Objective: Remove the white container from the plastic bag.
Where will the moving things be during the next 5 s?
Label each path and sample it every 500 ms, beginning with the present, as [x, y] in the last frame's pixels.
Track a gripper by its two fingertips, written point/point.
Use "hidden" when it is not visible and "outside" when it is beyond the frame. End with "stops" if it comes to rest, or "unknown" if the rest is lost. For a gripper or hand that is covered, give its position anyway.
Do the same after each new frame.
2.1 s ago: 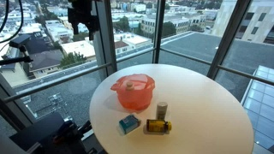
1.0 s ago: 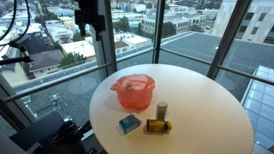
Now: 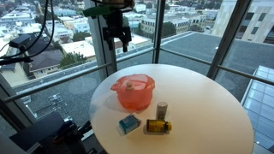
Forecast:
gripper: [125, 52]/[112, 51] [130, 67]/[118, 65] [132, 69]/[119, 66] [136, 76]/[124, 72] [139, 84]/[128, 79] [139, 89]/[129, 82] [139, 88]/[129, 81] [137, 87]/[128, 81] [136, 89]/[127, 82] stops

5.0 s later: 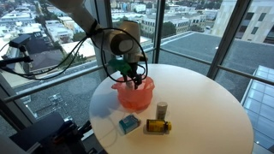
small white bottle: [130, 90] [130, 90] [130, 90] [130, 90] [133, 90] [134, 90] [134, 90] [134, 90] [135, 90] [137, 90] [138, 88]
red plastic bag: [134, 92] [134, 92] [134, 92] [135, 92] [139, 91] [140, 91] [140, 91] [140, 91] [141, 91] stops
gripper: [136, 89]/[126, 82] [136, 86]/[126, 80] [134, 89]/[124, 83] [132, 92]/[124, 87] [130, 91]/[128, 90] [132, 90]/[129, 88] [137, 90]/[128, 84] [139, 89]/[129, 83] [139, 90]/[130, 84] [137, 89]/[133, 86] [138, 88]/[134, 85]

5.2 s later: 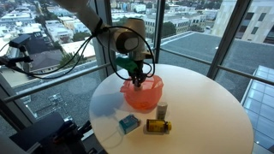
small white bottle: [138, 88] [139, 81] [139, 75] [133, 73] [122, 76] [114, 77] [113, 78] [113, 79] [115, 78] [115, 81] [115, 85]
gripper: [139, 86]/[134, 84] [141, 81]/[136, 78] [140, 72]/[135, 70] [133, 69]/[128, 66] [122, 72]/[117, 70] [115, 74]/[109, 72] [113, 75]/[107, 74] [113, 75]/[108, 73] [115, 75]/[110, 74] [116, 80]/[111, 78] [115, 84]/[110, 82]

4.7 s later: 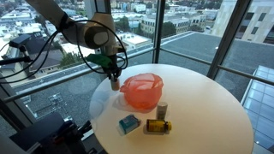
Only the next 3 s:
gripper: [116, 81]/[111, 79] [115, 85]/[110, 82] [118, 84]/[108, 80] [118, 77]/[107, 73] [119, 73]/[108, 69] [113, 69]/[103, 64] [112, 63]/[102, 58]

